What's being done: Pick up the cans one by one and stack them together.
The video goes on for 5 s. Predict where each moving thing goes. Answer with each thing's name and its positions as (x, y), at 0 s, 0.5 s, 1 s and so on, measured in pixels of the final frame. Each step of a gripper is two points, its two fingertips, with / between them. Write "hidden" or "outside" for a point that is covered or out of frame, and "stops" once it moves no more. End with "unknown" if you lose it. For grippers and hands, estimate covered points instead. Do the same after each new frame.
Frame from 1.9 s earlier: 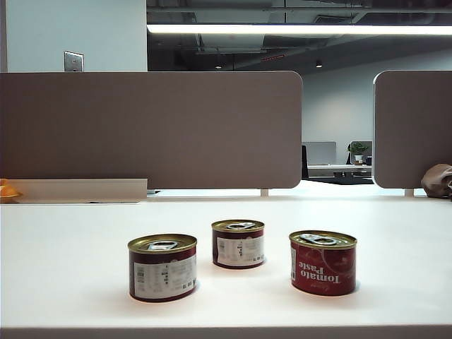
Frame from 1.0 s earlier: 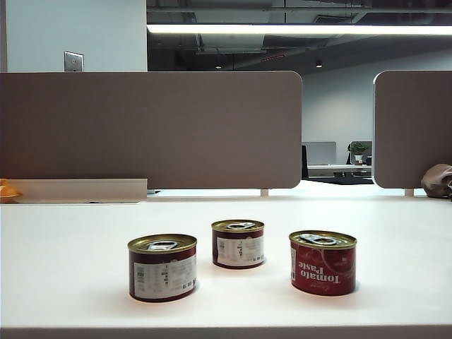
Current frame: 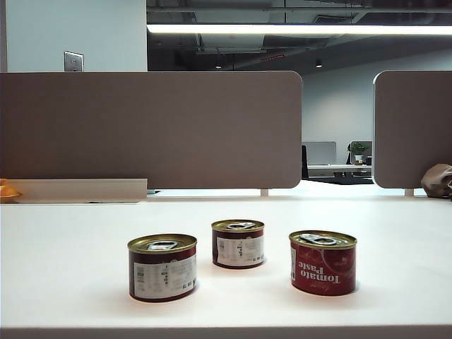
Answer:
red tomato paste can: (323, 263) (323, 263) (323, 263) (323, 263) (323, 263) (323, 263) (323, 263) (323, 263) (323, 263) (320, 266) (313, 264)
robot's left gripper: outside outside outside outside outside outside (91, 101)/(92, 100) (69, 138)/(70, 137) (59, 142)/(60, 142) (45, 148)/(46, 147) (37, 151)/(38, 150)
robot's right gripper: outside outside outside outside outside outside (424, 14)/(425, 15) (372, 153)/(377, 155) (311, 195)/(334, 201) (307, 251)/(332, 252) (283, 262)/(306, 257)

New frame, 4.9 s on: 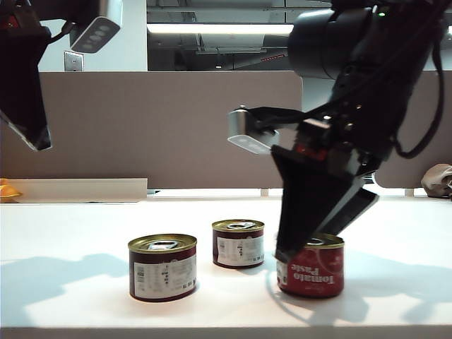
red tomato paste can: (311, 265) (321, 263) (332, 262) (313, 222) (279, 185) (242, 197) (238, 207) stops
robot's left gripper: (40, 150)/(40, 149) (34, 152)/(35, 151) (32, 152)/(33, 152) (31, 153)/(32, 152) (41, 134)/(42, 133) (31, 109)/(32, 108) (17, 111)/(18, 110) (23, 95)/(24, 94) (44, 80)/(45, 80) (68, 86)/(70, 85) (110, 140)/(119, 134)
robot's right gripper: (283, 262)/(305, 258) (289, 263)/(311, 255) (316, 287)/(337, 273) (322, 270)/(339, 259) (255, 195)/(276, 193) (214, 210)/(237, 206) (216, 224)/(239, 219) (192, 197)/(233, 194) (221, 133)/(230, 135) (251, 55)/(252, 56) outside

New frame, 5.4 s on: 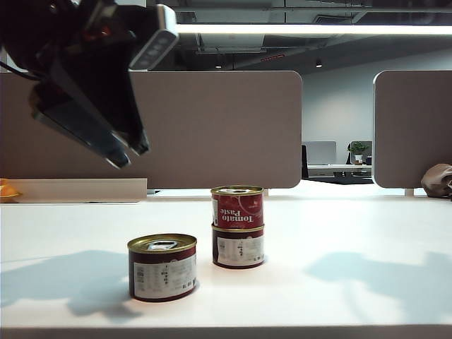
red tomato paste can: (162, 268) (154, 260) (139, 250) (127, 253) (125, 257) (126, 256) (123, 250) (99, 237) (77, 233) (74, 233) (90, 238)
robot's left gripper: (125, 167)/(144, 153) (145, 236)/(191, 231) (148, 250)/(197, 250) (147, 246)/(195, 250) (142, 243)/(189, 252) (109, 250)/(137, 275) (118, 246)/(129, 260) (93, 228)/(102, 245) (70, 226)/(77, 247) (60, 225)/(71, 248) (63, 238)/(77, 270)

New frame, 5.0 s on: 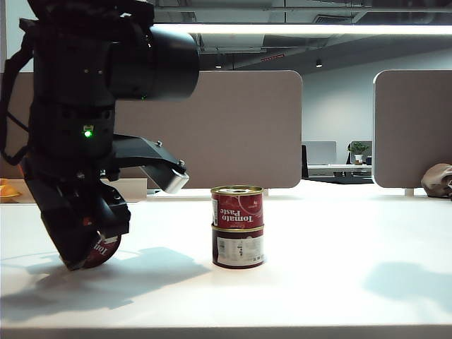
red tomato paste can: (90, 238) (99, 234) (110, 231) (123, 228) (140, 225) (157, 222) (156, 222) (143, 224) (141, 225) (142, 225) (135, 224)
robot's left gripper: (64, 238)/(77, 270) (87, 209)/(102, 235) (97, 203)/(113, 227) (96, 210)/(115, 231) (105, 197)/(129, 209) (135, 174)/(166, 185) (148, 165)/(186, 171) (143, 191)/(179, 197) (130, 205)/(166, 214) (126, 213)/(150, 221) (127, 213)/(146, 220)

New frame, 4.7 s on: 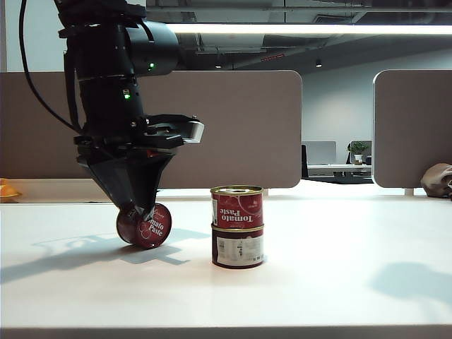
red tomato paste can: (144, 225) (126, 223) (108, 221) (90, 220) (65, 203) (70, 209) (70, 221) (74, 230) stops
robot's left gripper: (129, 214)/(149, 220) (124, 211)/(141, 219) (108, 207)/(124, 216) (82, 203)/(94, 219) (59, 185)/(68, 205) (64, 190)/(73, 210) (64, 207)/(73, 229) (60, 214)/(77, 252) (72, 182)/(97, 211) (59, 177)/(95, 179) (61, 199)/(106, 201)

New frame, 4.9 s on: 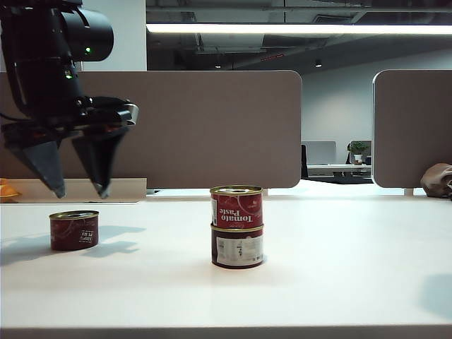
red tomato paste can: (74, 231) (68, 230) (66, 230) (66, 230) (66, 230) (68, 229) (75, 229) (79, 213) (97, 169) (160, 130) (188, 141)
robot's left gripper: (64, 197)/(103, 198) (60, 214)/(105, 219) (70, 192)/(112, 198) (55, 197)/(101, 209) (48, 218)/(95, 229) (49, 233)/(92, 243) (58, 235)/(91, 243) (62, 235)/(90, 240) (71, 172)/(101, 170) (146, 140)/(178, 131) (178, 140)/(210, 133)

